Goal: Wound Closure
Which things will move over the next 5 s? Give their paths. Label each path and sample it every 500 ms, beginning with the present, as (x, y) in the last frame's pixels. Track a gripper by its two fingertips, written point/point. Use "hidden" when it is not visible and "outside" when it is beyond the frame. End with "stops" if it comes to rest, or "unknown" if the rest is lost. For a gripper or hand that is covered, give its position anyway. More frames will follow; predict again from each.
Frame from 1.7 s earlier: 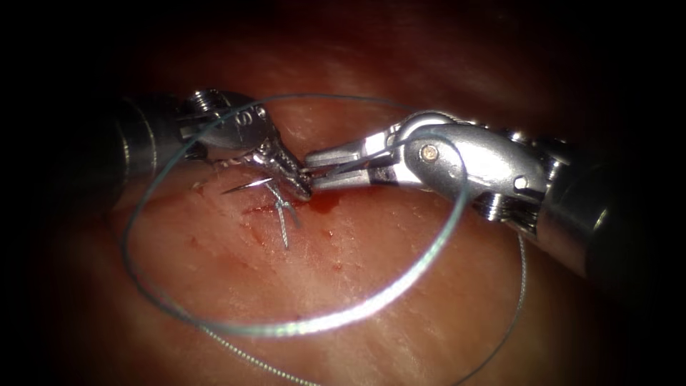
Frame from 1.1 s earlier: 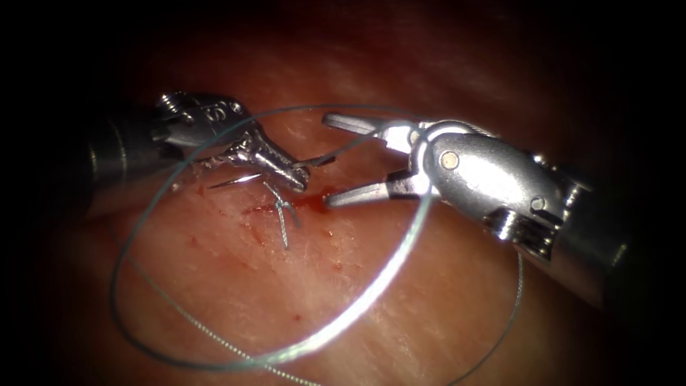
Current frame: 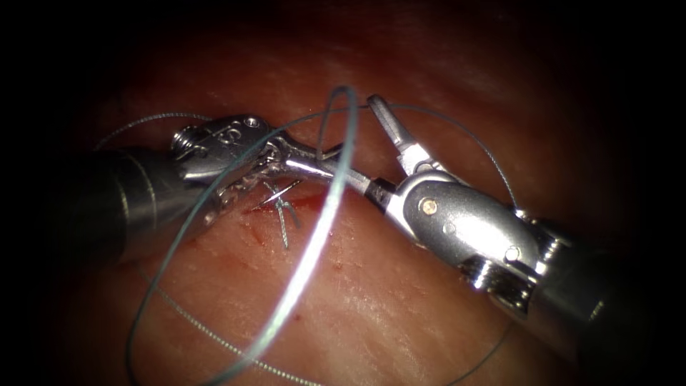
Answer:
curved suture needle: (304, 172) (310, 170) (317, 170) (341, 171) (383, 142) (366, 125) (341, 135) (334, 142) (328, 148) (322, 160) (317, 177)
blue-grey suture thread: (298, 244) (302, 250) (305, 255) (310, 252) (316, 251) (304, 252) stops
left gripper: (340, 164)/(334, 175) (349, 155)/(343, 167) (356, 149)/(350, 163) (342, 142)/(340, 179) (295, 120)/(300, 229) (275, 177)/(278, 291) (292, 186)/(299, 297) (300, 196)/(307, 300) (308, 206)/(316, 303) (317, 213)/(326, 306) (327, 214)/(341, 298)
right gripper: (372, 99)/(328, 167) (368, 100)/(319, 165) (361, 105)/(315, 159) (358, 120)/(344, 138) (393, 100)/(380, 119) (366, 84)/(356, 103) (333, 96)/(326, 115) (324, 101)/(319, 120) (316, 106)/(311, 125) (308, 119)/(304, 137) (297, 138)/(295, 157)

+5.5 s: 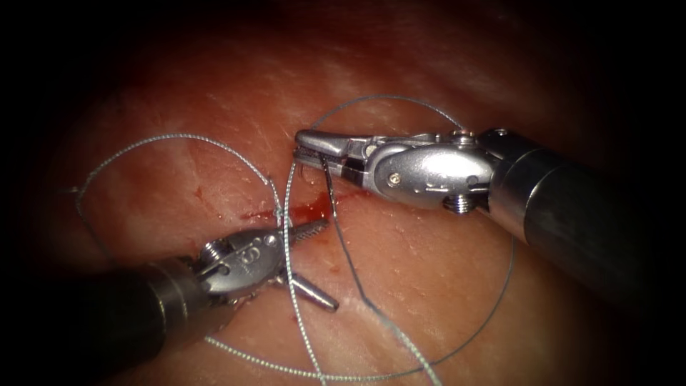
curved suture needle: (317, 175) (312, 174) (307, 159) (300, 151) (294, 143) (289, 138) (286, 135) (283, 132) (282, 142) (302, 192) (307, 212)
blue-grey suture thread: (303, 252) (304, 253) (309, 253) (305, 233) (302, 212) (298, 197) (290, 193) (283, 190) (282, 187) (302, 187) (300, 213)
left gripper: (327, 223)/(337, 307) (323, 229)/(329, 308) (318, 228)/(322, 301) (317, 229)/(320, 303) (316, 230)/(319, 304) (314, 231)/(318, 306) stops
right gripper: (297, 136)/(295, 154) (286, 137)/(285, 155) (277, 129)/(277, 148) (272, 121)/(270, 140) (267, 114)/(264, 132) (263, 109)/(258, 126) (261, 108)/(256, 124) (259, 106)/(253, 122) (259, 119)/(254, 135) (274, 158)/(270, 174) (282, 161)/(274, 205)

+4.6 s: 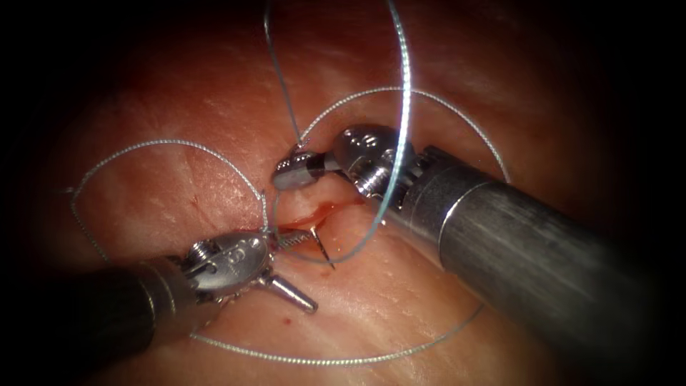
curved suture needle: (307, 204) (307, 214) (307, 204) (310, 213) (312, 219) (313, 218) (316, 218) (321, 220) (324, 258) (326, 276) (324, 162)
blue-grey suture thread: (307, 188) (298, 220) (289, 201) (284, 187) (300, 187) (314, 189) (318, 188) (319, 186) (349, 182) (358, 210) (328, 225)
left gripper: (311, 235)/(315, 309) (312, 233)/(314, 307) (311, 233)/(314, 307) (308, 235)/(315, 309) (306, 240)/(310, 318) (314, 233)/(315, 315) (330, 217)/(329, 302) (349, 229)/(349, 267) (354, 274)/(353, 291) (355, 297)/(353, 317) (356, 186)/(353, 212)
right gripper: (278, 166)/(273, 182) (283, 160)/(274, 210) (275, 131)/(269, 186) (283, 140)/(279, 172) (292, 149)/(287, 184) (315, 146)/(311, 193) (352, 145)/(352, 192) (363, 159)/(365, 206) (377, 179)/(379, 224) (377, 200)/(378, 246) (371, 219)/(374, 267)

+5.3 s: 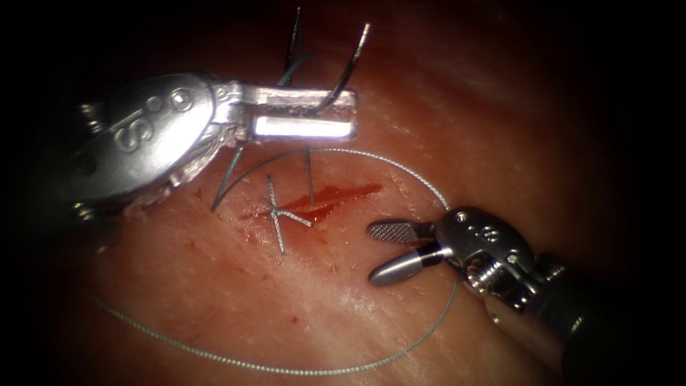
curved suture needle: (323, 75) (316, 201) (328, 253) (341, 256) (335, 255) (343, 248) (350, 228) (345, 201) (332, 174) (320, 152) (313, 151)
blue-grey suture thread: (305, 232) (312, 227) (318, 220) (322, 220) (322, 219) (320, 217) (307, 206) (289, 190) (280, 186) (272, 182) (269, 181)
left gripper: (356, 100)/(353, 130) (348, 227)/(345, 250) (354, 288)/(351, 308) (364, 297)/(360, 317) (364, 306)/(358, 326) (357, 278)/(336, 350) (336, 238)/(318, 311) (313, 210)/(310, 237) (309, 204)/(306, 221) (303, 198)/(300, 207) (298, 195)/(295, 204)
right gripper: (368, 229)/(371, 279) (368, 205)/(370, 253) (360, 201)/(361, 237) (333, 211)/(335, 238) (311, 219)/(313, 235) (323, 203)/(323, 216) (334, 171)/(333, 186) (330, 138)/(330, 156) (321, 108)/(321, 127) (312, 84)/(311, 102) (303, 88)/(301, 106)

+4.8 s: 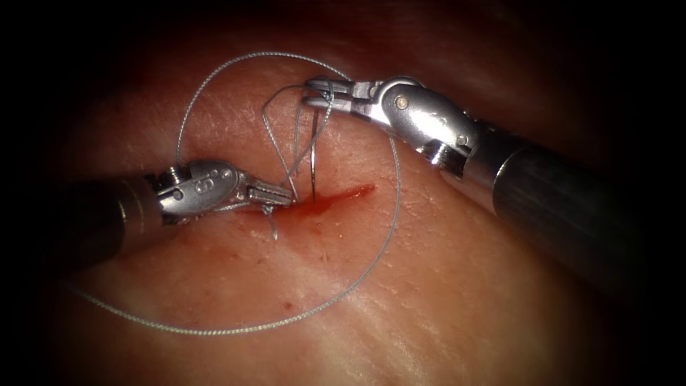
curved suture needle: (315, 150) (311, 153) (313, 150) (307, 161) (301, 172) (295, 183) (285, 191) (301, 180) (303, 180) (303, 176) (303, 172)
blue-grey suture thread: (269, 180) (270, 182) (268, 187) (268, 188) (269, 189) (269, 191) (278, 190) (284, 190) stops
left gripper: (295, 194)/(292, 203) (302, 196)/(299, 205) (298, 209)/(294, 219) (291, 209)/(286, 218) (283, 208)/(279, 217) (275, 208)/(271, 217) (268, 226)/(265, 236) (300, 253)/(297, 265) (329, 262)/(326, 273) (326, 265)/(323, 277) (323, 269)/(321, 280)
right gripper: (305, 83)/(303, 101) (299, 95)/(297, 113) (298, 89)/(296, 107) (291, 106)/(289, 124) (284, 123)/(282, 141) (277, 139)/(275, 158) (260, 152)/(262, 169) (275, 136)/(278, 154) (278, 139)/(281, 157) (277, 135)/(279, 152) (277, 131)/(278, 148)

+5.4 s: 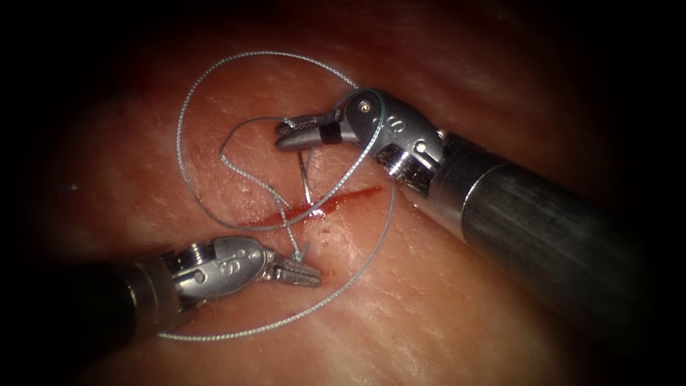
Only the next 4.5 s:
curved suture needle: (303, 168) (303, 166) (304, 160) (300, 182) (301, 192) (305, 204) (314, 222) (328, 264) (329, 252) (326, 231)
left gripper: (320, 272)/(318, 283) (316, 270)/(314, 282) (313, 269)/(311, 281) (311, 269)/(309, 280) (308, 269)/(306, 281) (306, 269)/(304, 281) (306, 269)/(304, 281) (305, 272)/(303, 283) (327, 260)/(324, 298) (357, 245)/(354, 304)
right gripper: (277, 128)/(277, 145) (275, 123)/(277, 140) (274, 113)/(279, 131) (267, 136)/(271, 153) (267, 146)/(272, 164) (272, 151)/(275, 168) (284, 171)/(287, 186) (292, 215)/(296, 231) (342, 193)/(348, 220) (391, 164)/(398, 202)

